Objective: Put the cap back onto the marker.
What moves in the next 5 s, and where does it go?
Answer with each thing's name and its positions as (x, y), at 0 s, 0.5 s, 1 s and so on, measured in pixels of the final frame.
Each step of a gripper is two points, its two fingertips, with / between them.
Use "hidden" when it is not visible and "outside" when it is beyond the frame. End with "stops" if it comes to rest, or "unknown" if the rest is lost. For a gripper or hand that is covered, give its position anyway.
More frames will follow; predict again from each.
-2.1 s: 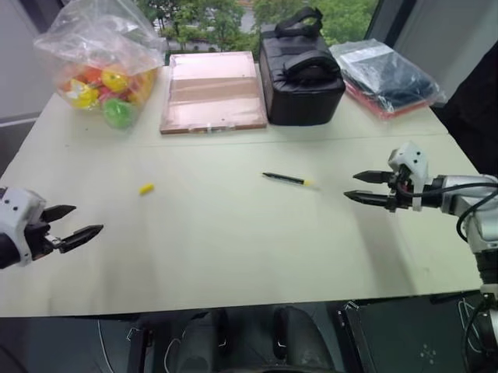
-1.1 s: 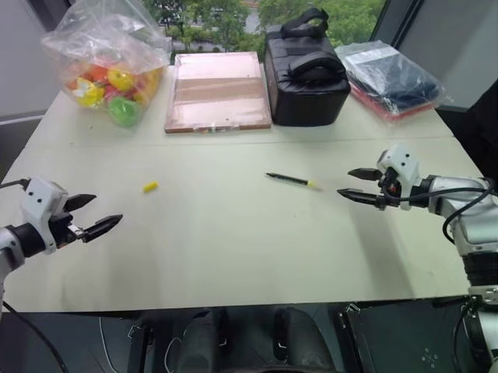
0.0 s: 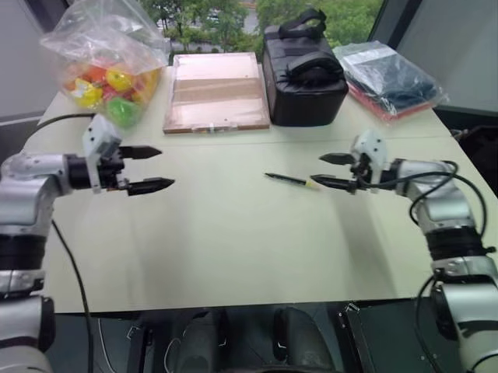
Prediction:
black marker with yellow end: (293, 180) (293, 180) (293, 180) (292, 181) (285, 178) (277, 175) (269, 172) (270, 171) (273, 171) (278, 164) (282, 158)
yellow marker cap: hidden hidden (150, 186) (150, 186) (150, 186) (150, 186) (150, 186) (150, 186) (150, 186) (164, 169) (183, 157)
left gripper: (163, 152)/(175, 181) (174, 157)/(185, 183) (169, 160)/(183, 186) (168, 162)/(183, 188) (148, 167)/(166, 192) (124, 175)/(145, 198) (100, 183)/(124, 204) (125, 178)/(145, 197) (142, 176)/(160, 194) (160, 163)/(169, 175) (183, 154)/(185, 161)
right gripper: (319, 158)/(310, 176) (289, 163)/(284, 183) (282, 170)/(275, 186) (282, 175)/(276, 186) (273, 174)/(272, 179) (265, 171)/(264, 177) (256, 169)/(256, 175) (258, 167)/(257, 174) (261, 166)/(260, 173) (265, 159)/(264, 165) (268, 153)/(267, 159)

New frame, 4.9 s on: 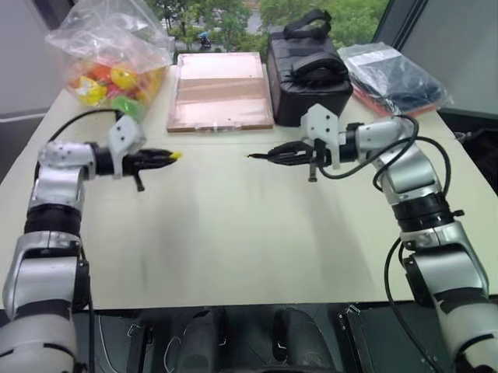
black marker with yellow end: (282, 158) (282, 158) (279, 159) (276, 159) (274, 160) (269, 161) (269, 162) (266, 162) (274, 159) (276, 160) (277, 163)
yellow marker cap: (174, 155) (219, 162) (228, 158) (229, 159) (231, 160) (235, 160) (237, 162) (234, 162) (243, 159) (244, 159) (246, 162)
left gripper: (174, 153)/(176, 159) (219, 159)/(220, 166) (228, 155)/(230, 162) (229, 156)/(231, 163) (230, 157)/(232, 164) (235, 157)/(237, 165) (237, 159)/(238, 166) (233, 159)/(235, 166) (243, 155)/(244, 162) (245, 155)/(246, 163) (248, 159)/(248, 166)
right gripper: (268, 153)/(267, 159) (268, 153)/(268, 160) (265, 154)/(264, 161) (264, 154)/(262, 162) (262, 155)/(261, 162) (258, 157)/(258, 164) (258, 158)/(258, 165) (254, 158)/(254, 165) (262, 155)/(261, 162) (264, 155)/(262, 162) (265, 158)/(264, 165)

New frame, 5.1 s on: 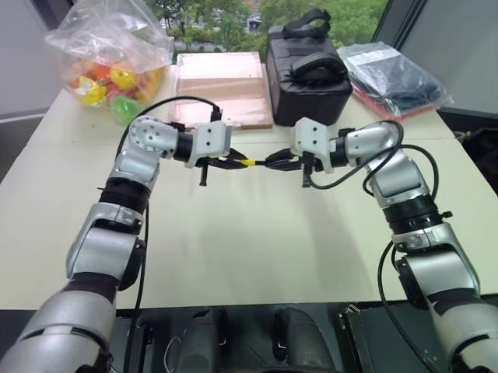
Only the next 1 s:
black marker with yellow end: (278, 163) (315, 165) (363, 166)
yellow marker cap: (247, 162) (290, 157) (344, 151)
left gripper: (248, 159)/(248, 166) (215, 148)/(223, 159) (174, 134)/(192, 151)
right gripper: (265, 159)/(265, 166) (306, 159)/(304, 164) (356, 159)/(353, 162)

